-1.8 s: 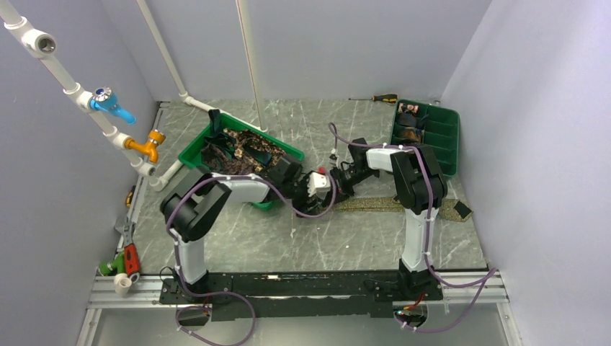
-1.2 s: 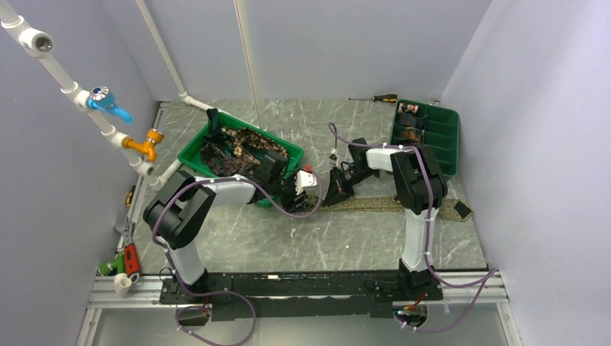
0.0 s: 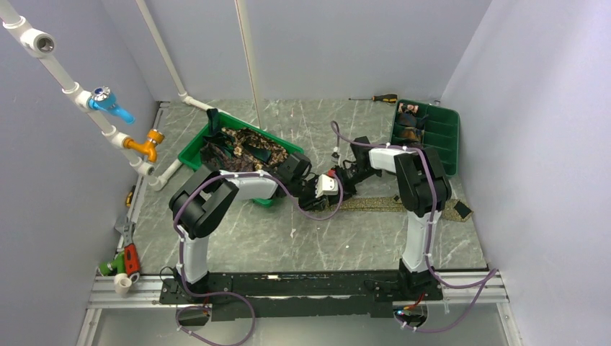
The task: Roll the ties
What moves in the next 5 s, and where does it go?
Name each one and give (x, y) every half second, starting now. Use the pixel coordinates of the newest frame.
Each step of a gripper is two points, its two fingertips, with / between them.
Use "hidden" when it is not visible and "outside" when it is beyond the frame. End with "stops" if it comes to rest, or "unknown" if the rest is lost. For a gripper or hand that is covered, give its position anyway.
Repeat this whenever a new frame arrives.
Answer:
robot's left gripper: (322, 202)/(322, 209) (322, 202)/(322, 209) (320, 198)/(320, 211) (320, 193)/(320, 216) (322, 199)/(322, 210) (322, 203)/(322, 209) (325, 196)/(326, 213) (328, 201)/(328, 208) (317, 192)/(318, 213) (325, 200)/(326, 207) (311, 204)/(314, 220)

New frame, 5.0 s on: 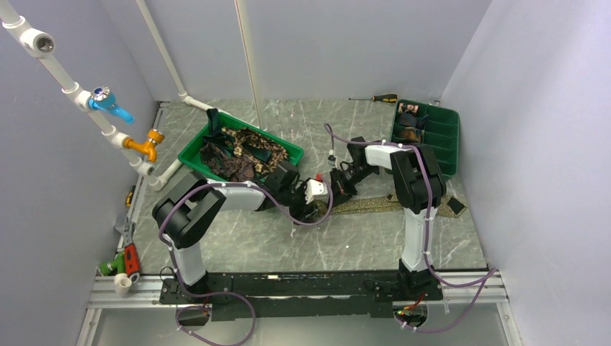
robot's left gripper: (313, 204)/(315, 221) (308, 199)/(312, 216) (310, 201)/(313, 216) (327, 198)/(328, 206) (321, 205)/(323, 218) (317, 203)/(319, 215) (328, 201)/(330, 215) (314, 206)/(317, 219) (331, 201)/(332, 210) (329, 205)/(331, 212) (327, 205)/(329, 213)
robot's right gripper: (329, 207)/(329, 207) (329, 207)/(329, 207) (329, 208)/(329, 208) (328, 209)/(328, 209) (328, 209)/(328, 209) (328, 209)/(328, 209) (328, 209)/(328, 209) (328, 209)/(328, 209) (328, 209)/(328, 209) (329, 209)/(329, 209) (336, 196)/(342, 198)

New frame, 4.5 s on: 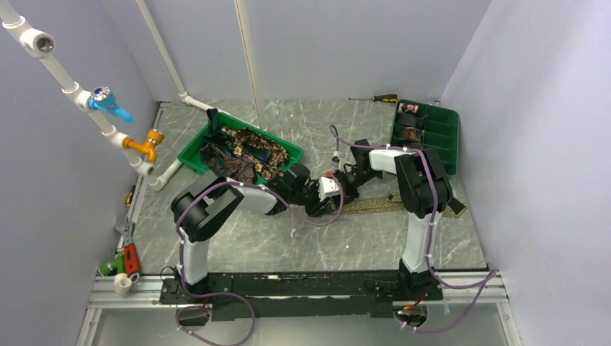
robot's left gripper: (329, 205)/(330, 212) (327, 205)/(329, 214) (327, 205)/(328, 214) (326, 204)/(328, 215) (314, 196)/(317, 215) (326, 199)/(329, 214) (338, 202)/(339, 211) (338, 205)/(339, 211) (333, 204)/(334, 210) stops
robot's right gripper: (329, 208)/(330, 208) (334, 197)/(339, 198) (328, 205)/(333, 207) (332, 206)/(332, 206) (338, 208)/(338, 208) (338, 208)/(338, 208) (338, 208)/(338, 208) (339, 207)/(339, 207) (337, 202)/(344, 204) (332, 197)/(338, 200) (333, 201)/(335, 201)

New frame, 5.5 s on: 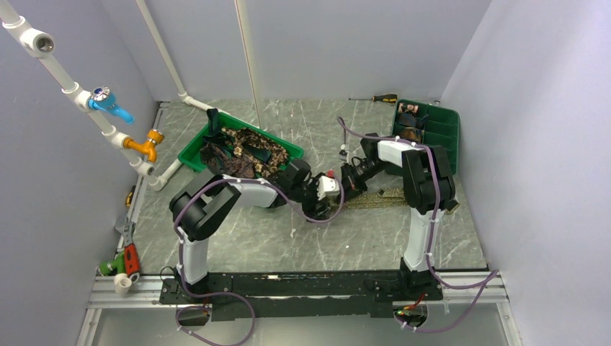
robot's left gripper: (325, 198)/(328, 218) (324, 195)/(327, 216) (343, 200)/(343, 208) (330, 207)/(330, 215) (323, 209)/(322, 216) (321, 208)/(319, 215) (321, 208)/(319, 215) (321, 208)/(319, 215) (318, 206)/(318, 214) (311, 207)/(312, 214) (313, 207)/(313, 214)
robot's right gripper: (338, 202)/(338, 202) (343, 205)/(343, 205) (343, 205)/(343, 205) (356, 195)/(362, 195) (390, 193)/(398, 191) (411, 196)/(419, 194) (380, 169)/(399, 164) (339, 193)/(342, 193) (343, 206)/(346, 206) (345, 205)/(347, 205) (326, 201)/(332, 202)

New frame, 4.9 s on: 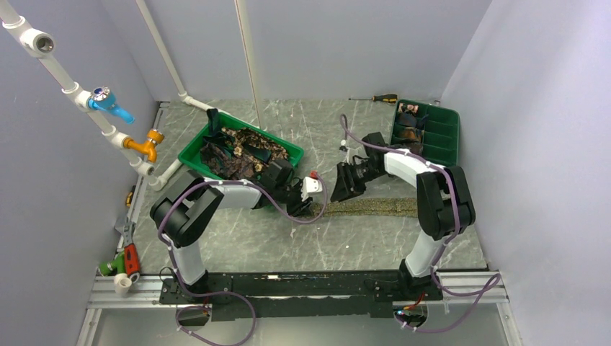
robot's left gripper: (312, 207)/(313, 214) (313, 207)/(314, 214) (312, 201)/(313, 219) (307, 201)/(309, 221) (318, 207)/(318, 217) (318, 209)/(319, 214) (319, 209)/(319, 214) (319, 201)/(320, 218) (329, 205)/(328, 218) stops
robot's right gripper: (331, 200)/(337, 200) (317, 207)/(323, 208) (318, 211)/(318, 211) (321, 211)/(321, 211) (320, 212)/(320, 212) (323, 204)/(329, 205) (321, 208)/(321, 208) (332, 212)/(332, 212) (333, 212)/(333, 212) (334, 203)/(340, 204) (334, 207)/(334, 207)

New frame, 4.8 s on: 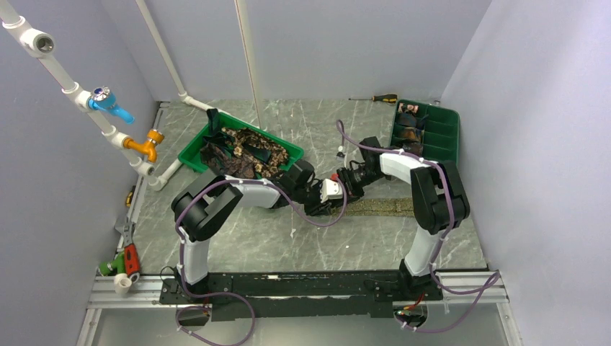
robot's left gripper: (329, 207)/(329, 213) (326, 195)/(328, 219) (337, 190)/(336, 216) (342, 206)/(341, 214) (337, 205)/(336, 214) (336, 205)/(336, 214) (336, 206)/(335, 214) (335, 206)/(334, 215) (334, 202)/(334, 210) stops
robot's right gripper: (332, 205)/(334, 206) (343, 212)/(343, 212) (344, 213)/(344, 213) (344, 213)/(344, 213) (352, 171)/(371, 166) (349, 202)/(363, 203) (349, 207)/(352, 208) (349, 201)/(350, 202) (349, 208)/(350, 208) (345, 205)/(349, 206) (331, 203)/(338, 205)

